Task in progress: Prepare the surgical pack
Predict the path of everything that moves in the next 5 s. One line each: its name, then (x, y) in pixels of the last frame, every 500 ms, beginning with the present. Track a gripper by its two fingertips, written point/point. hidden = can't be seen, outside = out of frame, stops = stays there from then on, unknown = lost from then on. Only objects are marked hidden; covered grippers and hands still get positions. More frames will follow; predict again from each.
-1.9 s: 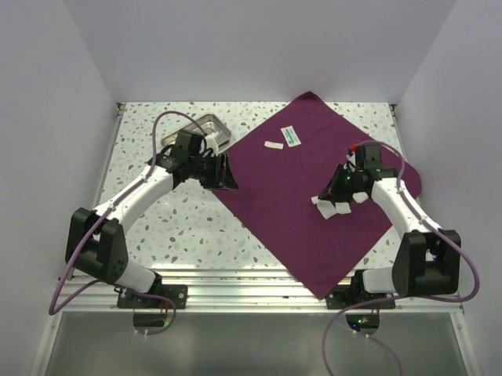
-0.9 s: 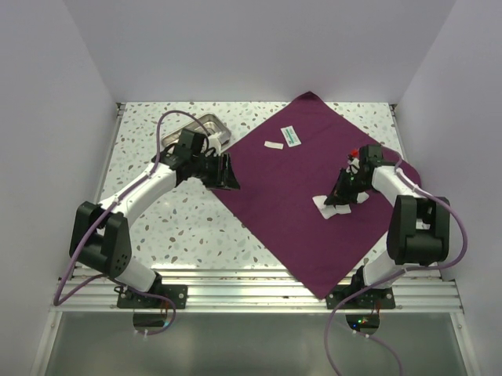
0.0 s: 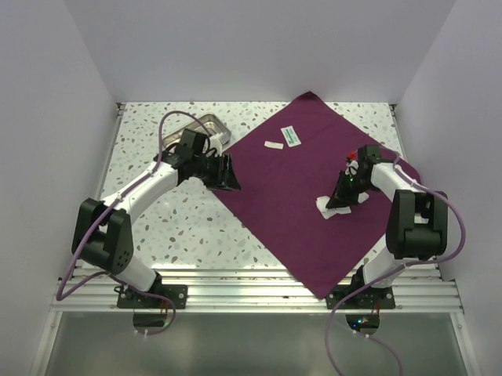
robot's right gripper: (327, 207)/(327, 207) (329, 209)/(329, 209) (330, 211)/(333, 212) (328, 216)/(334, 219) (325, 215)/(331, 218) (325, 211)/(331, 216) (326, 212)/(331, 217) (327, 213)/(330, 216) (327, 211)/(332, 216) (330, 208)/(335, 212) (332, 209)/(335, 211)

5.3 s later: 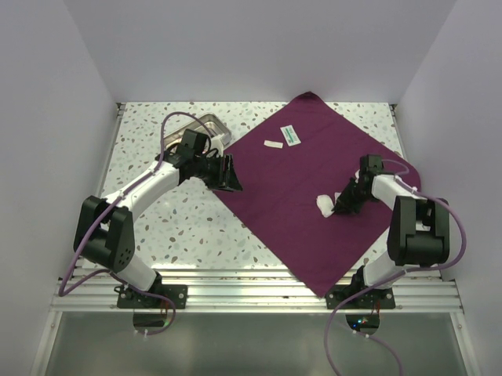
white gauze pad: (325, 204) (324, 204) (322, 207) (318, 214) (316, 212) (320, 209) (326, 207) (328, 208) (330, 211) stops
white gauze pad: (325, 207) (324, 206) (323, 208) (319, 216) (316, 213) (320, 211) (326, 208) (329, 210) stops
white gauze pad: (342, 201) (340, 201) (337, 203) (332, 210) (331, 214) stops
robot's right gripper: (334, 210)/(334, 210) (333, 205)/(333, 205) (330, 208)/(330, 208) (324, 221)/(324, 221) (318, 215)/(318, 215) (329, 192)/(329, 192) (336, 205)/(336, 205) (337, 215)/(337, 215) (336, 217)/(341, 223) stops

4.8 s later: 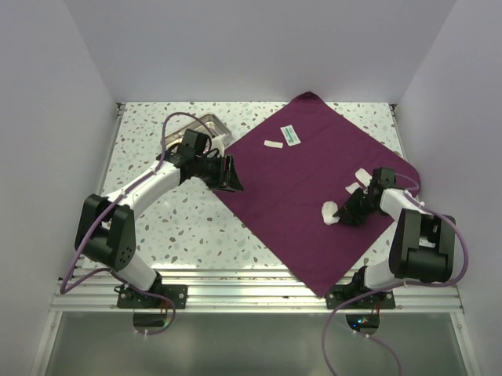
white gauze pad: (330, 211) (329, 211) (327, 208) (310, 196) (292, 185) (279, 181) (271, 182) (247, 166) (219, 132) (211, 133) (209, 136)
white gauze pad: (330, 212) (329, 212) (327, 208) (310, 197) (292, 185) (279, 182) (271, 183) (247, 167) (219, 133) (211, 134) (209, 136)
white gauze pad: (331, 215) (330, 215) (328, 211) (310, 199) (292, 186) (279, 182) (271, 184) (248, 168) (219, 133) (211, 134) (209, 136)
robot's left gripper: (235, 190)/(243, 189) (235, 190)/(243, 189) (242, 191)/(249, 189) (261, 190)/(268, 184) (276, 193)/(283, 180) (275, 192)/(280, 176) (278, 181)/(279, 178) (249, 160)/(249, 160) (223, 133)/(223, 133) (218, 133)/(218, 133) (210, 136)/(216, 130)
robot's right gripper: (334, 215)/(339, 220) (333, 216)/(336, 219) (333, 209)/(333, 209) (321, 189)/(321, 189) (295, 177)/(295, 177) (284, 178)/(284, 178) (279, 181)/(279, 181) (279, 173)/(289, 180) (294, 174)/(304, 181) (300, 174)/(310, 181) (303, 175)/(313, 182)

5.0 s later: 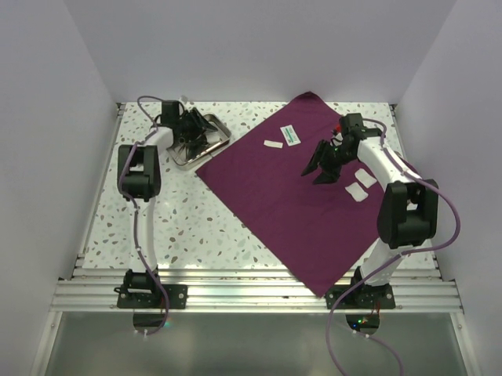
white gauze pad: (357, 192) (357, 192) (357, 192) (357, 192) (357, 192) (357, 192) (357, 188) (358, 178) (356, 168) (353, 165) (356, 168)
robot's left gripper: (211, 136)/(216, 130) (201, 140)/(213, 132) (208, 137)/(222, 131) (208, 153)/(219, 148) (212, 154)/(222, 150) (213, 155)/(224, 150) stops
robot's right gripper: (303, 175)/(313, 182) (311, 174)/(321, 182) (357, 205)/(363, 213) (362, 198)/(368, 204) (365, 193)/(370, 199) (365, 193)/(369, 198) (363, 192)/(363, 192) (366, 168)/(366, 168) (365, 163)/(365, 163) (361, 159)/(361, 159) (364, 162)/(364, 162)

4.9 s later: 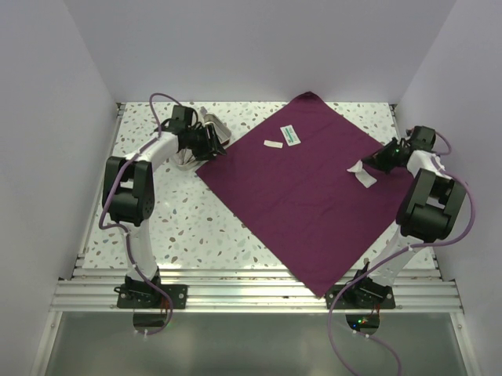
white gauze pad: (355, 168) (358, 170) (360, 173) (361, 175) (363, 176) (364, 177) (364, 177) (364, 177) (364, 178) (361, 177) (325, 173)
white gauze pad: (366, 178) (366, 178) (366, 178) (366, 178) (366, 178) (366, 178) (366, 178) (366, 178) (365, 178) (362, 178) (326, 174)
robot's left gripper: (216, 158)/(225, 153) (215, 158)/(225, 154) (215, 158)/(226, 154) (215, 158)/(226, 154) (215, 159)/(226, 154) (215, 159)/(226, 154) (215, 159)/(226, 154) (216, 159)/(226, 154) (216, 159)/(226, 154) (220, 162)/(231, 156) (237, 173)/(246, 165)
robot's right gripper: (363, 161)/(363, 161) (368, 164)/(368, 164) (371, 171)/(371, 171) (373, 175)/(373, 175) (373, 179)/(373, 179) (374, 180)/(374, 180) (372, 180)/(374, 184) (371, 180)/(375, 186) (371, 180)/(373, 183) (370, 180)/(370, 180) (338, 169)/(338, 169)

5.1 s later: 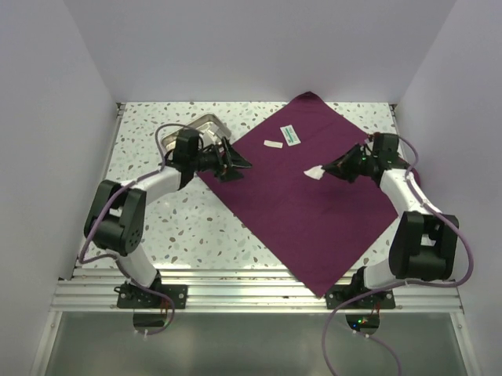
white gauze pad: (315, 172) (285, 170) (272, 170) (270, 171) (239, 148) (212, 139) (190, 150) (188, 150) stops
white gauze pad: (315, 173) (285, 171) (272, 171) (270, 172) (240, 148) (212, 140) (190, 150) (188, 150) stops
robot's left gripper: (243, 175)/(251, 165) (261, 177)/(266, 160) (273, 183)/(278, 165) (274, 170)/(274, 169) (244, 145)/(244, 145) (216, 142)/(216, 142) (202, 147)/(204, 146) (190, 148)/(205, 138) (184, 142)/(202, 133) (175, 146)/(196, 138) (198, 153)/(218, 147)
robot's right gripper: (324, 168)/(324, 168) (293, 165)/(293, 165) (280, 165)/(280, 165) (277, 171)/(277, 171) (274, 157)/(281, 164) (297, 162)/(305, 169) (295, 169)/(302, 175) (293, 167)/(301, 173) (283, 158)/(290, 164) (283, 155)/(287, 158) (279, 151)/(283, 155)

